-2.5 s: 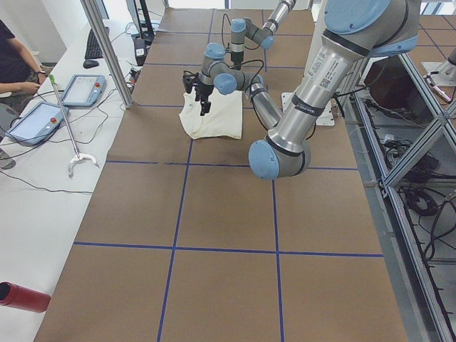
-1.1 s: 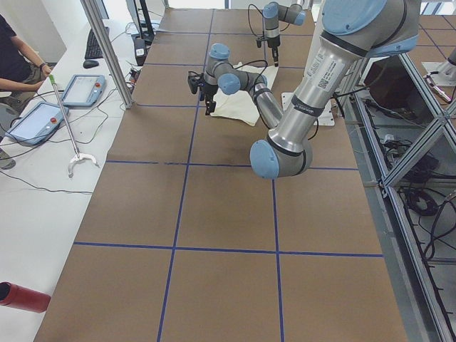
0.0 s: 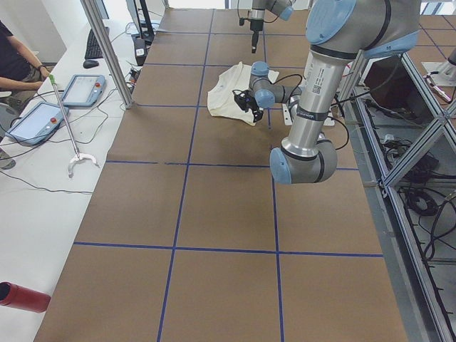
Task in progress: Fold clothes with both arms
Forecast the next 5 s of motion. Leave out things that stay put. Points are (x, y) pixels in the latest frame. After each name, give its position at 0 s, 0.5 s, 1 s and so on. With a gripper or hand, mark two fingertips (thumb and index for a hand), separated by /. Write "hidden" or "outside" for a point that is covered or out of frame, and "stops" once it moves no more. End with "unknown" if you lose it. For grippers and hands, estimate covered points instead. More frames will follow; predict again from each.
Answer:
cream cloth garment: (239, 93) (239, 93) (239, 93) (233, 97) (226, 102) (218, 107) stops
human hand on the right: (43, 76)/(46, 79) (43, 76)/(46, 79) (43, 76)/(46, 79) (44, 73)/(48, 76) (45, 69)/(50, 72) (46, 65)/(53, 67) stops
robot's left gripper: (254, 122)/(247, 113) (255, 125)/(249, 118) (253, 122)/(253, 122) (230, 122)/(230, 122) (188, 126)/(188, 126) (173, 120)/(173, 120) (172, 121)/(172, 120) (174, 118)/(172, 109) (190, 118)/(187, 103) (206, 113)/(204, 98) (210, 111)/(208, 96)
robot's right gripper: (254, 54)/(255, 51) (253, 54)/(254, 51) (253, 53)/(254, 51) (252, 53)/(253, 50) (251, 53)/(252, 50) (250, 54)/(251, 51) (250, 54)/(251, 52) (248, 56)/(249, 54) (245, 63)/(246, 60) (248, 82)/(247, 74) (253, 95)/(249, 85)

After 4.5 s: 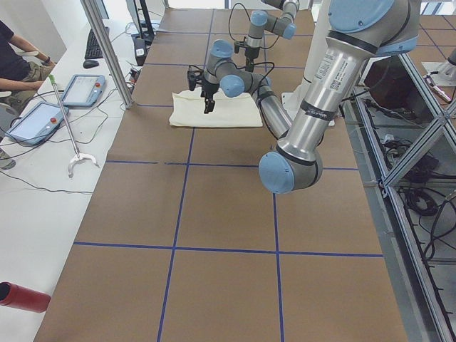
robot's left gripper: (206, 113)/(203, 98) (210, 111)/(208, 96) (211, 110)/(209, 95) (212, 110)/(209, 95) (213, 111)/(211, 96) (215, 111)/(213, 96) (216, 110)/(214, 95) (223, 112)/(220, 97) (255, 118)/(248, 105) (266, 125)/(259, 115) (260, 126)/(255, 119)
robot's right gripper: (248, 82)/(247, 74) (253, 95)/(249, 85) (254, 98)/(250, 87) (256, 97)/(251, 87) (251, 95)/(248, 84) (245, 92)/(242, 81) (241, 88)/(238, 76) (238, 86)/(235, 76) (242, 82)/(238, 72) stops

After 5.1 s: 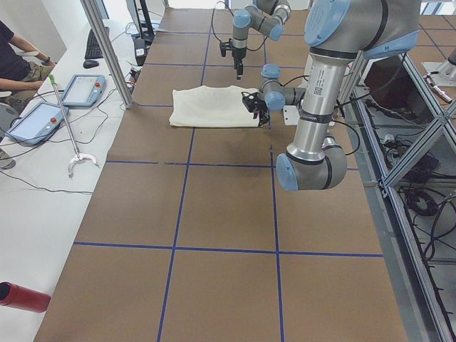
robot's right gripper: (239, 79)/(236, 70) (239, 79)/(236, 70) (238, 79)/(236, 70) (239, 79)/(236, 70) (239, 79)/(236, 69) (239, 79)/(236, 69) (244, 84)/(244, 75) (246, 89)/(250, 83) (248, 94)/(253, 86) stops

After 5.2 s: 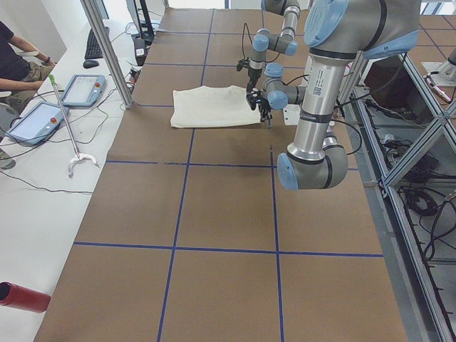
cream cloth garment: (217, 107) (217, 107) (217, 107) (218, 106) (226, 106) (239, 105) (236, 107) (226, 109) (218, 111) stops
robot's left gripper: (262, 122)/(262, 121) (262, 121)/(262, 121) (262, 121)/(262, 121) (263, 119)/(262, 118) (275, 108)/(274, 108) (286, 102)/(286, 102) (272, 99)/(272, 99) (240, 102)/(240, 101) (210, 112)/(210, 112) (192, 118)/(191, 112) (200, 117)/(198, 101)
robot's right gripper: (249, 97)/(253, 89) (249, 96)/(253, 91) (250, 94)/(251, 94) (251, 92)/(251, 92) (259, 84)/(259, 84) (268, 79)/(268, 79) (252, 78)/(253, 78) (229, 82)/(229, 81) (210, 88)/(211, 88) (198, 86)/(203, 83) (190, 76)/(199, 71)

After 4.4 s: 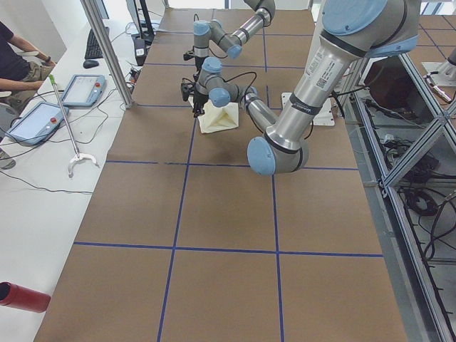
robot's left gripper: (195, 116)/(195, 114) (194, 119)/(193, 105) (214, 113)/(210, 96) (214, 119)/(209, 103) (222, 116)/(218, 100) (228, 115)/(224, 100) (240, 115)/(236, 99) (251, 114)/(247, 98) (254, 112)/(253, 96) (221, 120)/(224, 104) (169, 159)/(181, 144)
robot's right gripper: (202, 89)/(205, 87) (191, 78)/(200, 73) (186, 67)/(194, 63) (184, 57)/(191, 52) (185, 55)/(191, 50) (185, 55)/(191, 49) (185, 55)/(192, 50) (185, 56)/(192, 50) (185, 55)/(192, 49) (187, 47)/(191, 41) (195, 27)/(195, 21)

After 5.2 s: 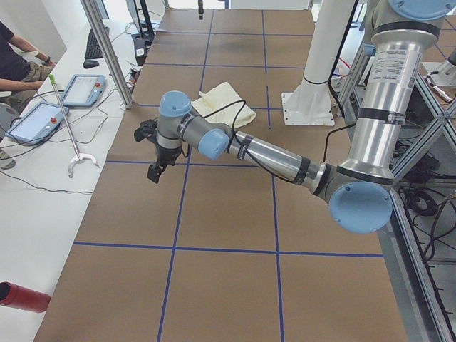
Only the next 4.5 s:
robot's left gripper: (155, 184)/(171, 168) (157, 225)/(176, 208) (169, 242)/(185, 222) (185, 246)/(196, 224) (197, 242)/(206, 218) (199, 244)/(207, 220) (198, 243)/(207, 219) (198, 244)/(207, 220) (199, 242)/(205, 218) (199, 242)/(203, 217)
robot's right gripper: (203, 19)/(202, 13) (217, 13)/(216, 8) (222, 12)/(221, 7) (223, 11)/(224, 6) (226, 10)/(226, 5) (230, 9)/(230, 4) stops

